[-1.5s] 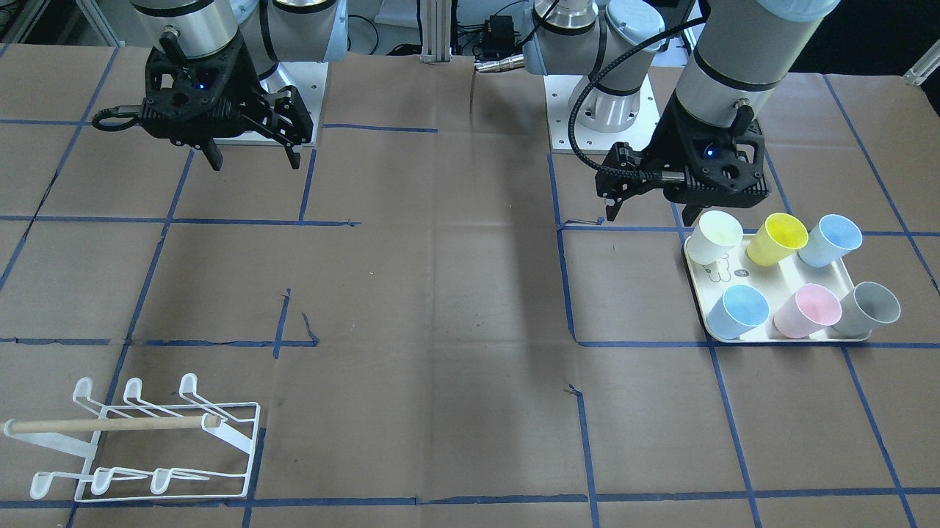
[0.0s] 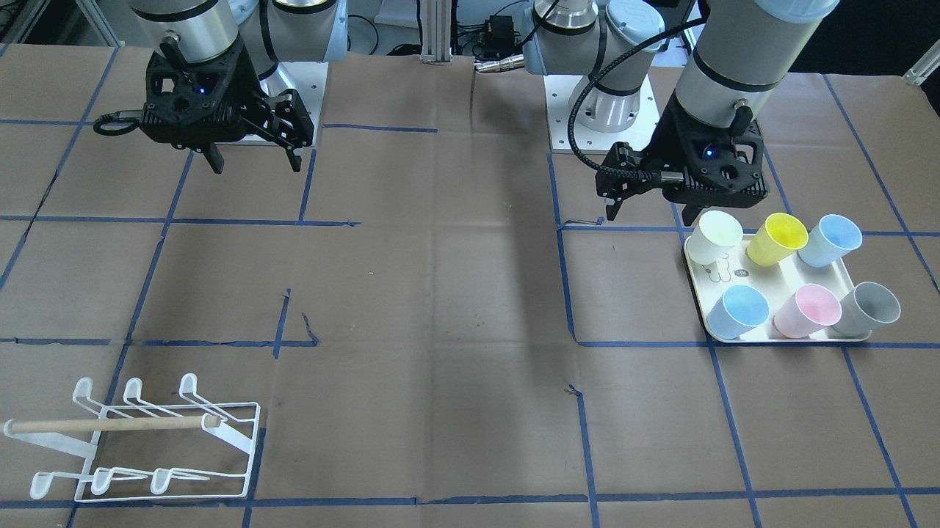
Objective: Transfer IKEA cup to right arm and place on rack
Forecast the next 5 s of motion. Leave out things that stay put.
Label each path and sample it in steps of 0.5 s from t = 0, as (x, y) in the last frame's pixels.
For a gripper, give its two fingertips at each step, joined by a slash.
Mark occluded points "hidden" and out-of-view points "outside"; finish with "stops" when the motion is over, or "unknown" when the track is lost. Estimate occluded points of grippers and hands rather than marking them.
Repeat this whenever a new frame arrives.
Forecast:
light blue cup: (737, 311) (737, 311) (737, 311) (737, 311) (737, 311) (737, 311) (737, 311) (745, 312) (763, 316) (781, 319) (743, 326)
robot's left gripper: (681, 221)/(612, 217) (698, 225)/(629, 217) (787, 231)/(723, 228) (801, 264)/(742, 263) (767, 303)/(714, 302) (739, 305)/(690, 303) (741, 300)/(697, 300) (732, 302)/(717, 302) (744, 299)/(743, 299) (779, 295)/(777, 295) (710, 309)/(708, 309)
robot's right gripper: (296, 167)/(225, 169) (296, 168)/(226, 170) (295, 168)/(224, 170) (295, 168)/(225, 170) (296, 168)/(226, 170) (297, 168)/(227, 170) (309, 188)/(240, 192) (358, 228)/(297, 241) (382, 251)/(334, 266) (376, 208)/(354, 229) (364, 162)/(355, 193)

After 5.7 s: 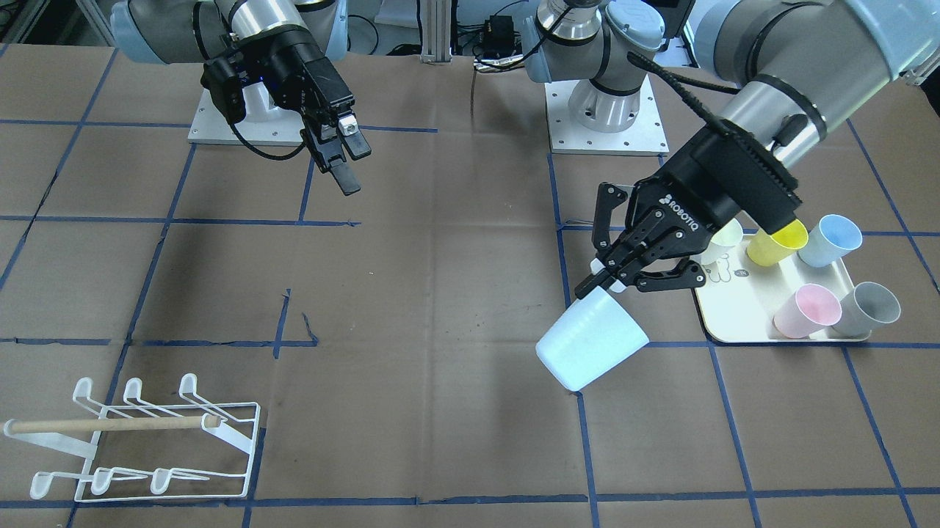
light blue cup: (592, 340) (525, 309) (459, 279) (445, 267) stops
robot's left gripper: (574, 298)/(573, 296) (513, 280)/(512, 279) (456, 247)/(455, 246) (445, 238)/(444, 236) (445, 236)/(444, 235) (445, 236)/(444, 235) (445, 237)/(444, 235) (445, 237)/(444, 236) (446, 237)/(445, 236) (449, 242)/(443, 233) (483, 261)/(442, 206)
robot's right gripper: (361, 160)/(354, 192) (351, 175)/(351, 200) (355, 186)/(365, 201) (381, 204)/(385, 214) (398, 234)/(400, 240) (407, 262)/(408, 265) (428, 282)/(426, 282) (434, 282)/(431, 282) (443, 284)/(439, 284) stops

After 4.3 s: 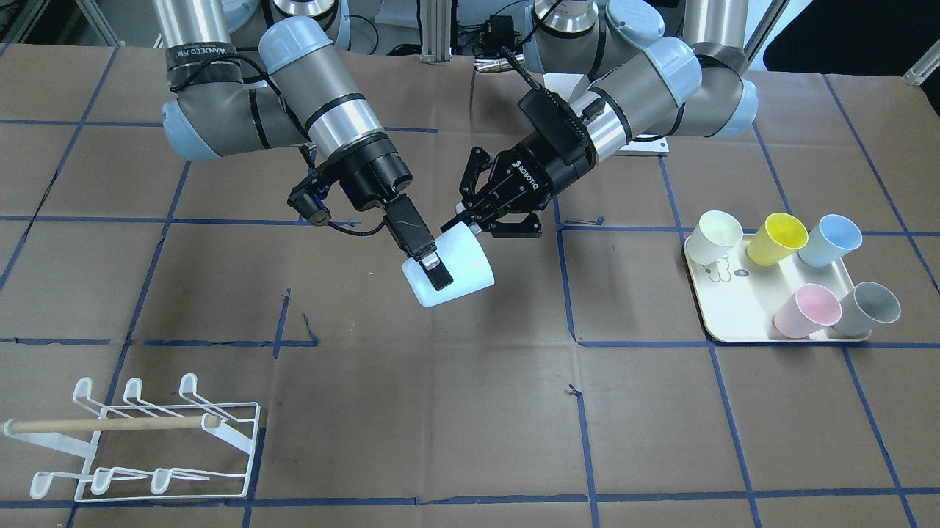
light blue cup: (448, 265) (446, 266) (444, 267) (386, 294) (317, 328) (212, 386) (151, 434) (122, 464) (133, 470) (144, 475) (158, 479)
robot's left gripper: (446, 238)/(445, 236) (470, 257)/(438, 213) (542, 279)/(491, 224) (616, 308)/(555, 261) (684, 350)/(615, 324) (688, 324)/(614, 318) (688, 231)/(617, 229) (709, 195)/(639, 192) (757, 171)/(696, 168) (770, 176)/(713, 173) (756, 203)/(704, 201)
robot's right gripper: (444, 285)/(440, 284) (444, 284)/(440, 284) (440, 286)/(437, 287) (388, 313)/(386, 315) (299, 354)/(288, 359) (219, 401)/(185, 408) (157, 456)/(99, 466) (137, 482)/(74, 491) (139, 496)/(80, 501) (156, 496)/(98, 501) (178, 488)/(113, 493)

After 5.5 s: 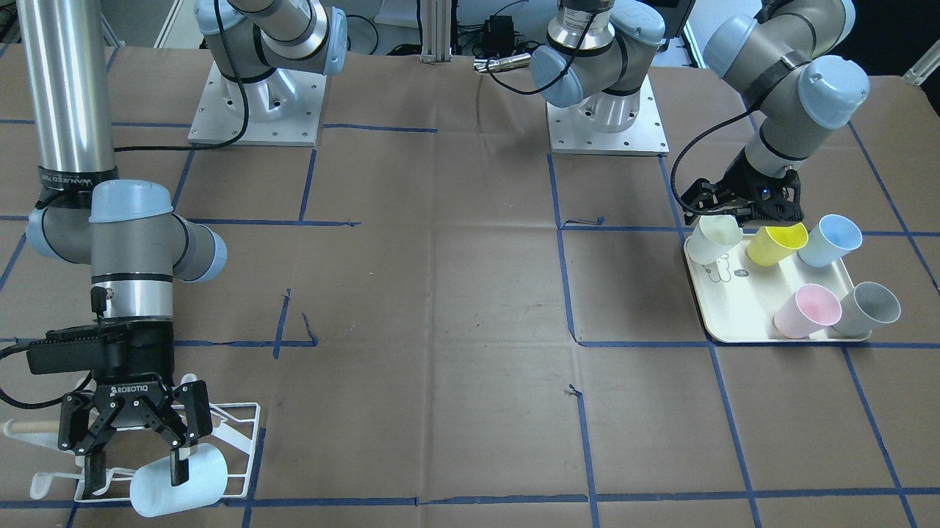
white cup: (714, 238) (714, 238) (714, 238) (755, 241) (801, 244) (800, 287) (760, 324) (661, 330) (562, 335) (506, 321) (474, 295)
robot's left gripper: (736, 223)/(688, 221) (725, 228)/(680, 226) (719, 226)/(686, 225) (714, 230)/(712, 230) (773, 231)/(771, 231) (833, 255)/(831, 254) (737, 299)/(735, 298) (636, 324)/(635, 322) (528, 308)/(527, 306) (478, 273)/(476, 271) (447, 248)/(446, 246)
robot's right gripper: (176, 482)/(98, 488) (165, 436)/(76, 447) (222, 321)/(143, 341) (328, 247)/(276, 279) (351, 220)/(326, 256) (344, 219)/(346, 249) (367, 209)/(373, 238) (367, 209)/(374, 237) (362, 212)/(376, 236) (362, 222)/(377, 241) (380, 233)/(391, 246)

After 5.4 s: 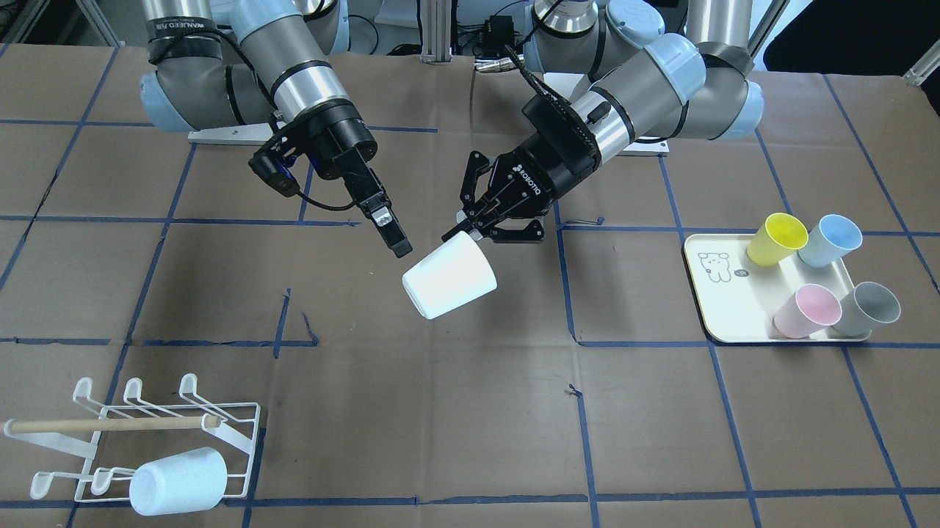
white cup: (449, 276) (449, 276) (449, 276) (449, 276) (449, 276) (449, 276) (449, 276) (449, 275) (449, 274) (405, 298) (318, 336)
robot's left gripper: (446, 245)/(445, 244) (446, 245)/(445, 244) (446, 245)/(445, 243) (446, 245)/(445, 243) (446, 245)/(445, 244) (446, 245)/(445, 243) (446, 245)/(445, 243) (457, 257)/(436, 229) (491, 272)/(443, 214) (570, 293)/(513, 241) (654, 339)/(585, 306)
robot's right gripper: (397, 244)/(404, 253) (428, 264)/(430, 268) (438, 286)/(438, 288) (440, 291)/(440, 292) (441, 296)/(441, 296) (444, 297)/(443, 296) (447, 298)/(445, 297) (449, 300)/(448, 299) (449, 300)/(447, 299) (414, 322)/(417, 321) (297, 368)/(308, 368)

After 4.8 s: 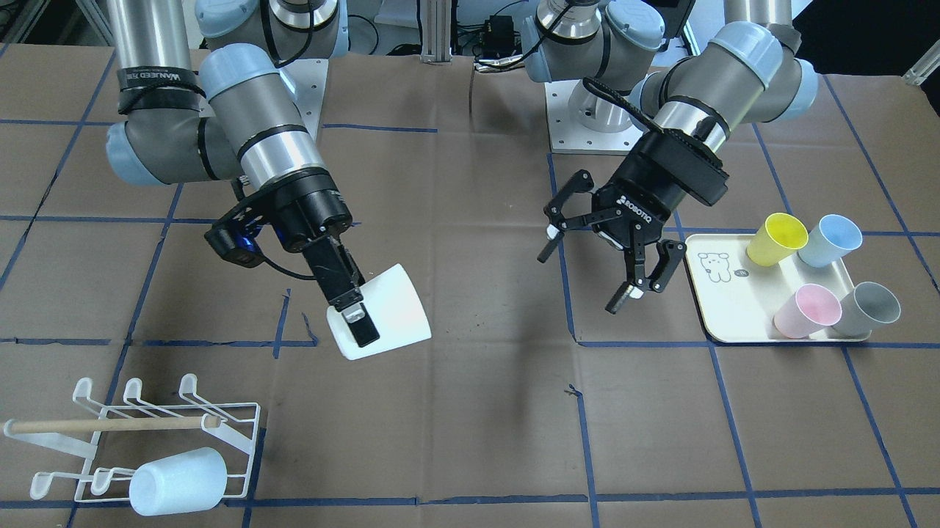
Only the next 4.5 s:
white cup: (379, 312) (241, 366) (103, 419) (59, 456) (23, 491) (19, 502) (44, 491) (69, 480) stops
robot's left gripper: (615, 318)/(552, 275) (686, 343)/(614, 323) (705, 260)/(632, 256) (690, 222)/(621, 220) (669, 217)/(603, 217) stops
robot's right gripper: (356, 347)/(365, 346) (227, 395)/(235, 397) (110, 445)/(80, 451) (7, 490)/outside outside outside (30, 517)/outside (35, 505)/outside (16, 485)/outside (49, 433)/outside

